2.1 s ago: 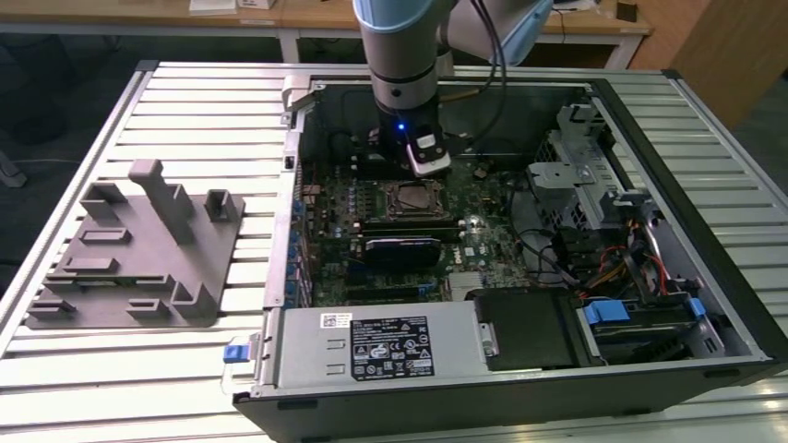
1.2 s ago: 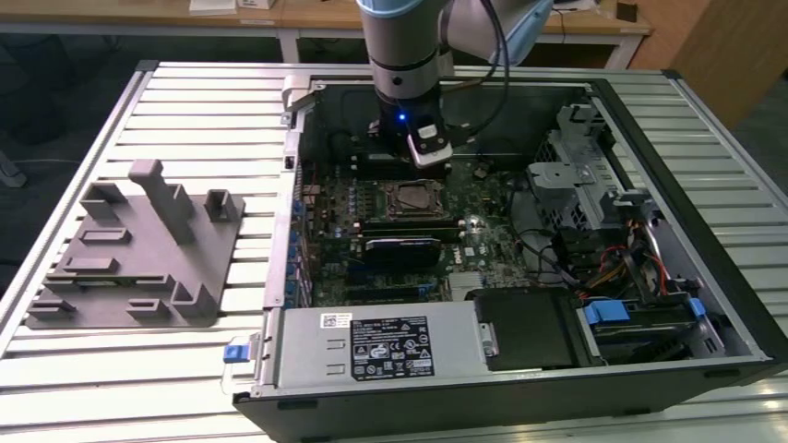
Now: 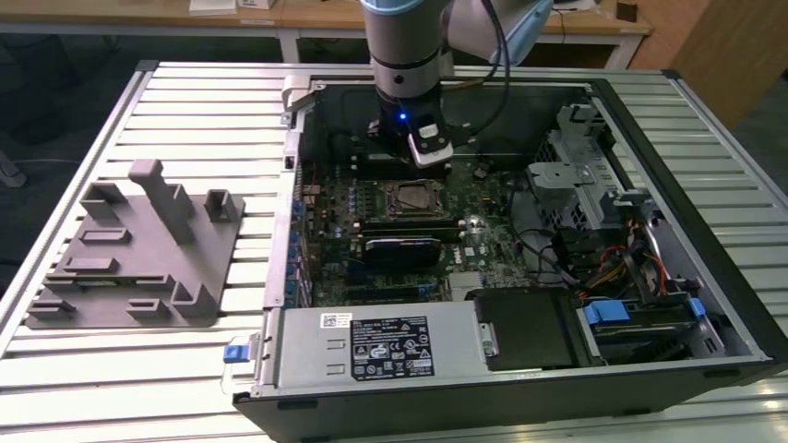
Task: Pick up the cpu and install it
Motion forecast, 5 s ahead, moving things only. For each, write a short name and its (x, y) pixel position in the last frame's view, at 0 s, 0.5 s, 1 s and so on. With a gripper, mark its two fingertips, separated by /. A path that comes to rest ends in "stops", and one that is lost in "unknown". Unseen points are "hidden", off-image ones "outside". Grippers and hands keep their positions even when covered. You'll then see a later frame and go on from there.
gripper: (416, 171)/(415, 171) (414, 176)/(414, 175) (413, 182)/(413, 182) (413, 190)/(412, 190) (412, 192)/(412, 191) (413, 192)/(413, 192) (416, 191)/(415, 191) (417, 187)/(416, 186) stops

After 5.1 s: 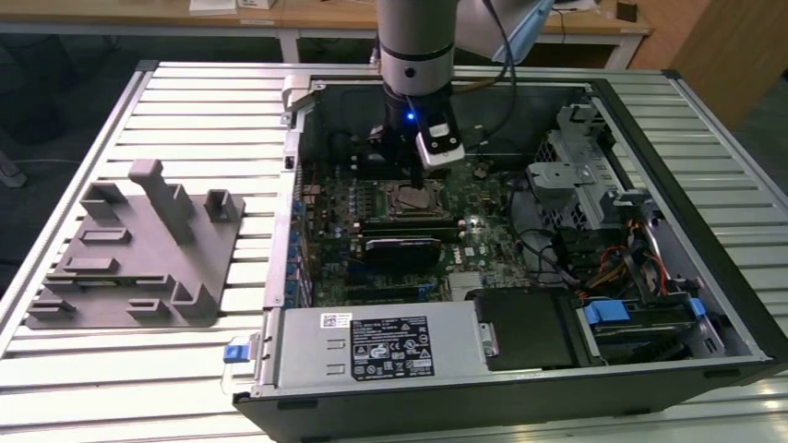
gripper: (417, 184)/(416, 184) (417, 180)/(417, 180) (418, 176)/(418, 176) (418, 176)/(418, 176) (418, 176)/(417, 176) (418, 178)/(418, 178) (419, 185)/(419, 184) (420, 191)/(420, 191) (420, 196)/(420, 196) (417, 199)/(417, 199) (414, 201)/(413, 200)

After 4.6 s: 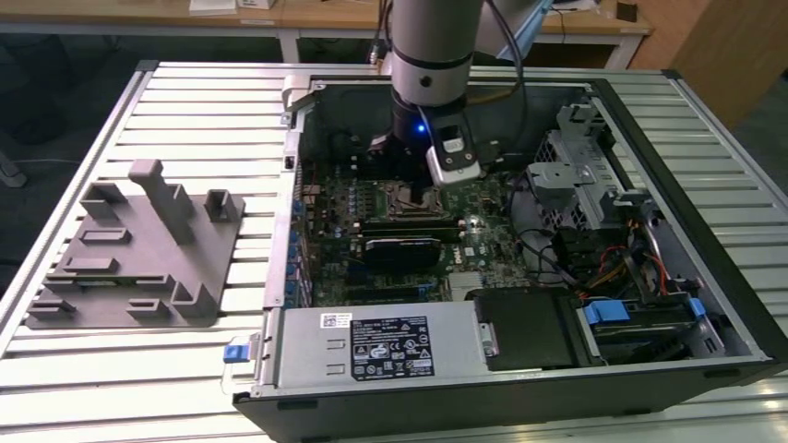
gripper: (416, 199)/(416, 199) (413, 201)/(413, 201) (413, 201)/(412, 201) (413, 202)/(412, 202) (412, 205)/(411, 205) (410, 206)/(409, 206) (407, 207)/(407, 207) (403, 209)/(402, 209) (400, 209)/(399, 209) (397, 210)/(396, 210) (397, 215)/(396, 215)

